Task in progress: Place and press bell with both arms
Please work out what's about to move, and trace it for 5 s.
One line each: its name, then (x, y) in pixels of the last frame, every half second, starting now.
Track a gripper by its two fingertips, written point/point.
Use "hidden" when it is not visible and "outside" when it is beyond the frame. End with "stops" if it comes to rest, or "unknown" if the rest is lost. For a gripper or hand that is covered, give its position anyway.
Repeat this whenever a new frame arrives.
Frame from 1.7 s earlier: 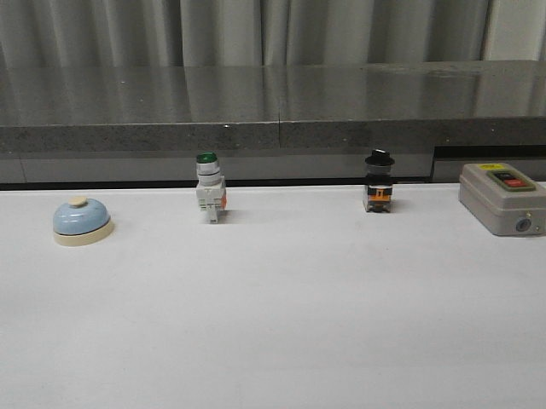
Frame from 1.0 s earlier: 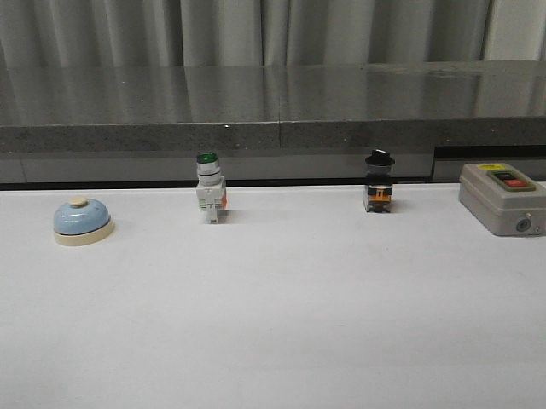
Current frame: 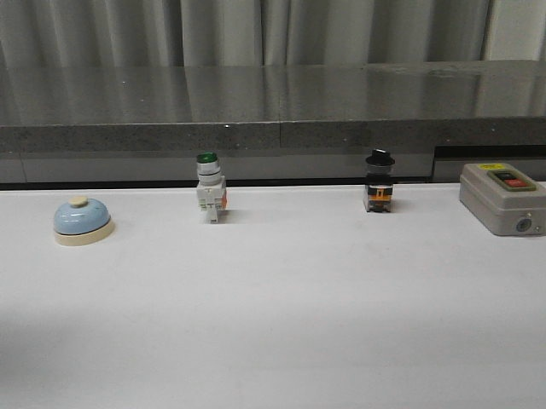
blue bell with cream base: (83, 222) (83, 222) (83, 222) (82, 220) (80, 211) (104, 174) (174, 158) (251, 233) (284, 268) (285, 273) (285, 273)
robot's left gripper: outside outside/(64, 94) (49, 184)/(106, 187) (59, 221)/(114, 225) (68, 223)/(103, 226) (64, 148)/(100, 150) (194, 140)/(231, 145) (269, 236)/(307, 251) (272, 260)/(311, 278) (267, 256)/(323, 282) (216, 117)/(275, 127)

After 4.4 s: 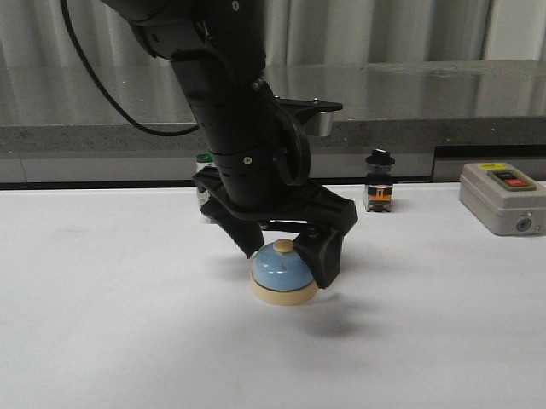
robot's left gripper: (267, 259)/(323, 285) (246, 145)/(305, 158) (14, 60)/(78, 61) outside outside outside outside outside outside outside outside

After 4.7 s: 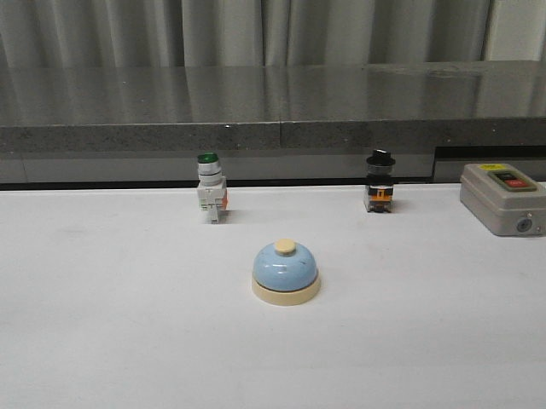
robot's right gripper: outside outside outside outside outside (348, 189)/(348, 189) (284, 232)/(284, 232) (286, 251)/(286, 251) (300, 152)/(300, 152) (525, 56)/(525, 56) outside

